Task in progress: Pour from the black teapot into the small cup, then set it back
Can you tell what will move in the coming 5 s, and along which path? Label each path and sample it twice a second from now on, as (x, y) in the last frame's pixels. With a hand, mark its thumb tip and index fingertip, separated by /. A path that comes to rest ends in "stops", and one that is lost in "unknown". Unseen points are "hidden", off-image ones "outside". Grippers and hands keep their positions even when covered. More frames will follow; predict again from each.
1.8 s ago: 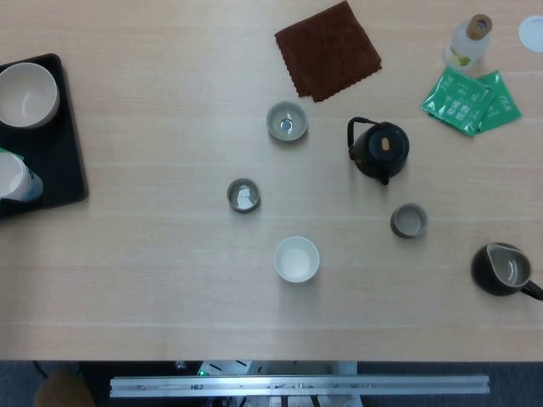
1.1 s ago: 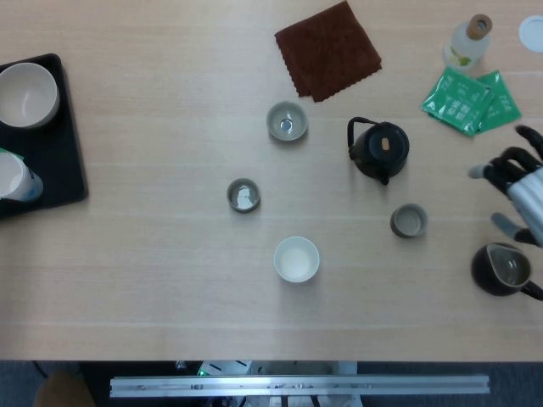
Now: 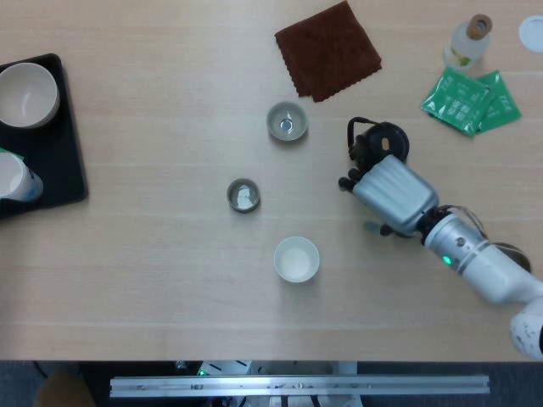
black teapot: (380, 150) (381, 148) (388, 136) (400, 128) (399, 127) (398, 130) (398, 130) (399, 132) (402, 139) (403, 142) (405, 144)
five-fingered robot hand: (367, 226)/(343, 187) (362, 223)/(339, 187) (366, 196)/(346, 157) (373, 173)/(359, 132) (363, 161)/(352, 118) (369, 126)/(373, 75) (359, 131)/(365, 78) (363, 138)/(370, 87) (371, 141)/(378, 90) (381, 151)/(389, 101) (388, 155)/(396, 111)

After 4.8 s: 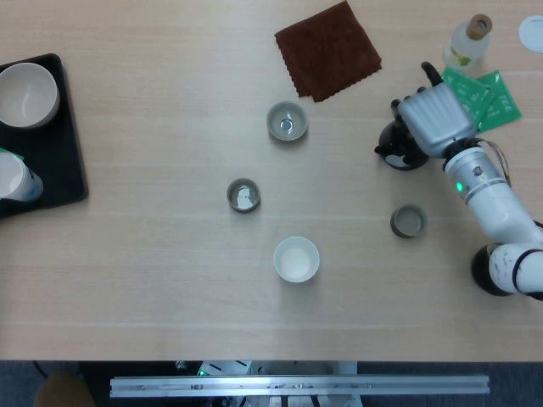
black teapot: (404, 143) (406, 144) (406, 143) (406, 143) (406, 151) (402, 144) (409, 137) (415, 138) (394, 122) (381, 119) (392, 138)
five-fingered robot hand: (386, 158)/(395, 110) (391, 151)/(398, 113) (390, 143)/(400, 114) (391, 144)/(401, 115) (389, 149)/(401, 117) (384, 153)/(403, 116) (383, 144)/(412, 110) (391, 112)/(410, 107) (369, 94)/(385, 92) (355, 94)/(369, 92) (365, 117)/(378, 115)

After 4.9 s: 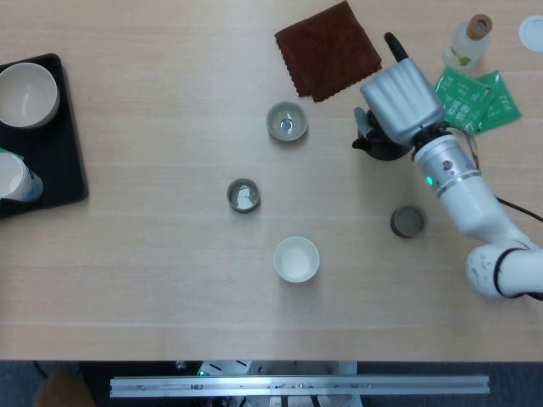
black teapot: (384, 132) (421, 161) (439, 177) (446, 182) (445, 179) (438, 174) (437, 170) (438, 170) (437, 174) (442, 179) (420, 157)
five-fingered robot hand: (357, 110)/(371, 109) (395, 145)/(408, 140) (415, 171)/(425, 164) (422, 184)/(429, 174) (420, 191)/(423, 180) (413, 196)/(411, 183) (411, 197)/(407, 184) (411, 198)/(408, 185) (412, 198)/(411, 186) (417, 189)/(422, 178) (405, 155)/(418, 148)

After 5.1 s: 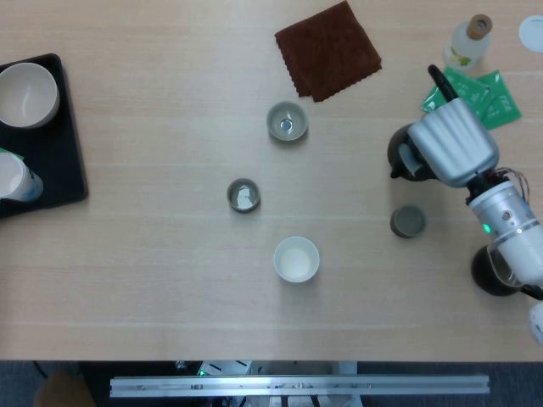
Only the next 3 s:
black teapot: (415, 152) (385, 147) (374, 148) stops
five-fingered robot hand: (402, 148)/(416, 142) (372, 141)/(384, 133) (357, 139)/(367, 129) (353, 149)/(358, 123) (377, 143)/(368, 91) (461, 137)/(440, 77) outside

